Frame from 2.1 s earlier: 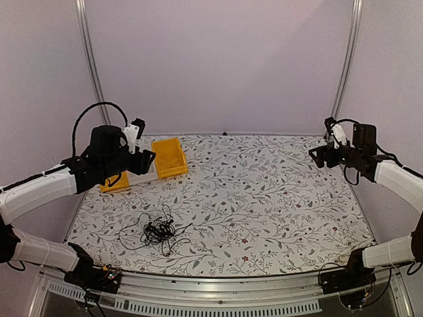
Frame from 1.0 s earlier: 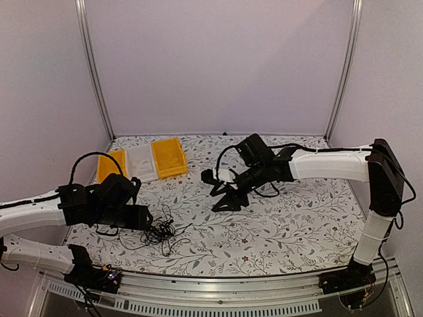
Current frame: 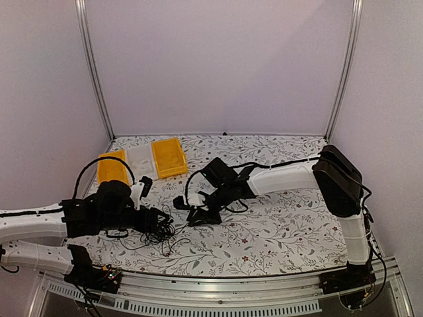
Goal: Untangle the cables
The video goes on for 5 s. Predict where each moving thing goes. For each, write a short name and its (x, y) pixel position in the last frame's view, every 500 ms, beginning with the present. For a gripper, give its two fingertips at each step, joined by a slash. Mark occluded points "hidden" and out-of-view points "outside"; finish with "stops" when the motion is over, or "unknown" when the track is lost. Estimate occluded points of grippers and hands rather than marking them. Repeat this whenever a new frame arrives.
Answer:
short thin black cable: (167, 232) (168, 232) (172, 223) (186, 175) (223, 139) (257, 113) (248, 159) (228, 171) (223, 176) (217, 174) (191, 166)
thick flat black cable: (159, 231) (159, 231) (159, 229) (165, 226) stops
robot's left gripper: (155, 215)/(169, 219) (162, 224)/(175, 235) (158, 217)/(166, 221) (176, 217)/(179, 218) (175, 219)/(179, 221) (174, 218)/(184, 222) (185, 190)/(200, 200) (194, 180)/(205, 192) (211, 175)/(218, 182) (214, 174)/(215, 174) (174, 141)/(174, 141)
robot's right gripper: (189, 226)/(188, 222) (187, 227)/(187, 227) (193, 209)/(193, 209) (202, 144)/(202, 144) (267, 51)/(267, 51) (273, 60)/(273, 60) (256, 119)/(256, 119) (235, 133)/(235, 133) (231, 138)/(231, 138) (232, 140)/(232, 140) (243, 171)/(242, 166)

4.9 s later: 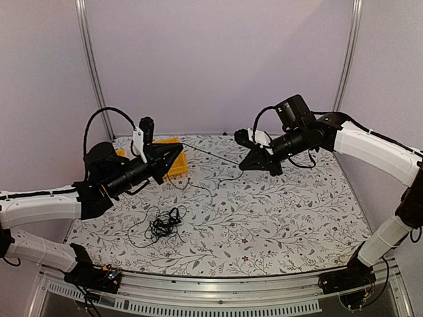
short thin black cable: (201, 169) (163, 157) (133, 160) (124, 155) (108, 145) (112, 139) (110, 141) (107, 155) (110, 165) (112, 170) (114, 171)
robot's left gripper: (181, 146)/(181, 146) (143, 119)/(144, 119) (121, 125)/(122, 125) (107, 123)/(108, 123) (96, 116)/(96, 116) (97, 105)/(97, 105) (97, 109)/(97, 109) (94, 129)/(95, 129) (98, 144)/(98, 144) (109, 158)/(109, 158) (111, 162)/(111, 162)
robot's right gripper: (242, 168)/(242, 167) (252, 184)/(252, 174) (265, 202)/(266, 193) (261, 217)/(262, 207) (273, 149)/(278, 138) (275, 171)/(280, 160) (275, 172)/(280, 161) (274, 175)/(279, 164) (274, 178)/(278, 166) (274, 180)/(278, 168) (274, 182)/(278, 170)

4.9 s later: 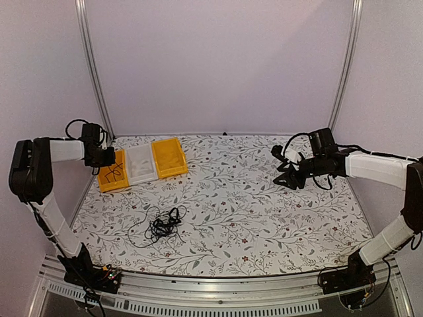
thick flat black cable: (164, 226) (164, 226) (164, 226) (164, 226) (164, 226) (164, 226) (164, 226) (164, 226) (163, 218) (165, 213) (175, 204)
long thin black cable: (163, 226) (163, 226) (163, 226) (163, 226) (163, 226) (163, 226) (163, 226) (163, 226) (164, 223) (167, 220) (177, 213)
looped thin black cable: (156, 228) (156, 228) (156, 228) (156, 228) (156, 228) (156, 228) (156, 228) (156, 228) (157, 226) (161, 224) (173, 219)
robot's left gripper: (111, 160)/(111, 160) (110, 162)/(112, 162) (99, 144)/(110, 143) (105, 147)/(129, 149) (141, 165)/(150, 165) (142, 193)/(153, 192) (139, 196)/(150, 194) (142, 197)/(153, 195) (159, 201)/(169, 204) (157, 204)/(165, 205) (177, 203)/(184, 203)
robot's right gripper: (274, 182)/(278, 170) (274, 183)/(278, 171) (274, 182)/(279, 170) (253, 144)/(257, 119) (195, 190)/(196, 180) (182, 224)/(182, 214) (179, 224)/(180, 217) (178, 221)/(178, 221) (172, 209)/(172, 208) (170, 203)/(170, 203) (174, 200)/(174, 200)

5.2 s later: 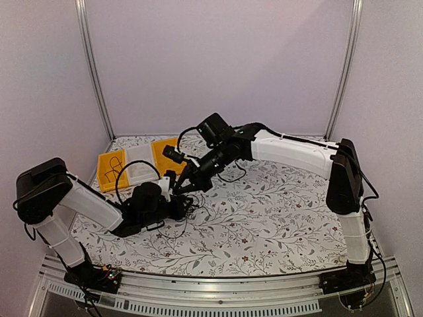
thick flat black cable: (180, 201) (187, 175) (197, 178) (201, 195) (205, 208) (203, 205) (201, 201) (181, 172) (145, 130) (114, 135) (104, 152)
robot's left gripper: (184, 200)/(191, 200) (182, 208)/(187, 208) (169, 200)/(179, 202) (152, 181)/(165, 184) (170, 179)/(179, 192) (194, 180)/(201, 189) (194, 168)/(199, 172) (185, 147)/(186, 147) (131, 84)/(132, 84) (94, 93)/(94, 93) (90, 117)/(90, 117)
robot's right gripper: (174, 193)/(174, 193) (192, 97)/(192, 97) (197, 134)/(197, 134) (207, 180)/(207, 180) (205, 181)/(205, 180) (204, 178)/(204, 177) (204, 177)/(204, 177) (207, 174)/(208, 168) (237, 175)/(240, 166) (251, 183)/(254, 170) (250, 185)/(253, 172)

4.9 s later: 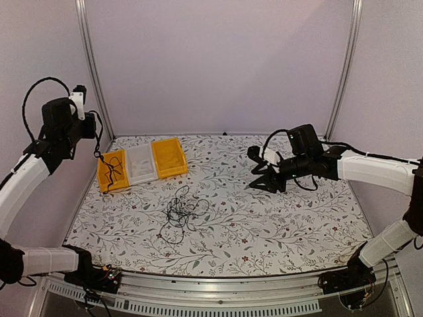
thick flat black cable: (103, 153) (105, 150) (108, 158) (111, 165) (113, 170) stops
robot's left gripper: (89, 116)/(90, 116) (92, 110)/(93, 110) (94, 127)/(95, 127) (104, 143)/(104, 143) (110, 158)/(110, 158) (111, 165)/(111, 165) (102, 161)/(111, 160) (106, 138)/(118, 137) (162, 176)/(175, 179) (158, 191)/(172, 192) (155, 194)/(168, 193)
robot's right gripper: (250, 185)/(253, 173) (251, 186)/(253, 173) (250, 190)/(252, 177) (251, 195)/(252, 182) (251, 199)/(253, 186) (252, 201)/(253, 188) (252, 203)/(253, 190) (250, 200)/(252, 187) (227, 172)/(230, 161) (196, 187)/(199, 176) (188, 192)/(189, 187)

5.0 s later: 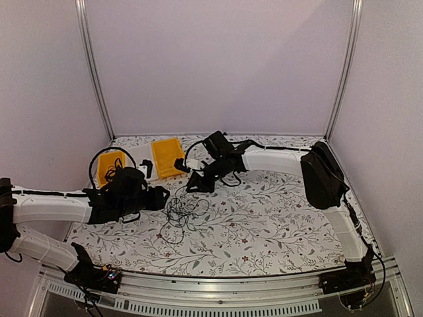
long thin black cable: (180, 209) (180, 209) (184, 181) (196, 145) (212, 172) (222, 190) (219, 197) (216, 204) (217, 205) (220, 206) (197, 174)
robot's left gripper: (156, 194)/(169, 194) (165, 194)/(178, 194) (180, 196)/(189, 196) (183, 194)/(192, 194) (183, 173)/(195, 175) (180, 159)/(193, 165) (214, 161)/(223, 172) (223, 162)/(230, 173) (223, 170)/(228, 181) (226, 177)/(226, 178) (184, 137)/(185, 137)
robot's right gripper: (188, 191)/(188, 187) (184, 190)/(184, 190) (186, 158)/(186, 157) (244, 41)/(244, 41) (231, 121)/(231, 121) (235, 155)/(235, 155) (230, 169)/(230, 169) (229, 176)/(229, 176) (229, 177)/(229, 177) (230, 176)/(230, 176) (235, 184)/(233, 173)

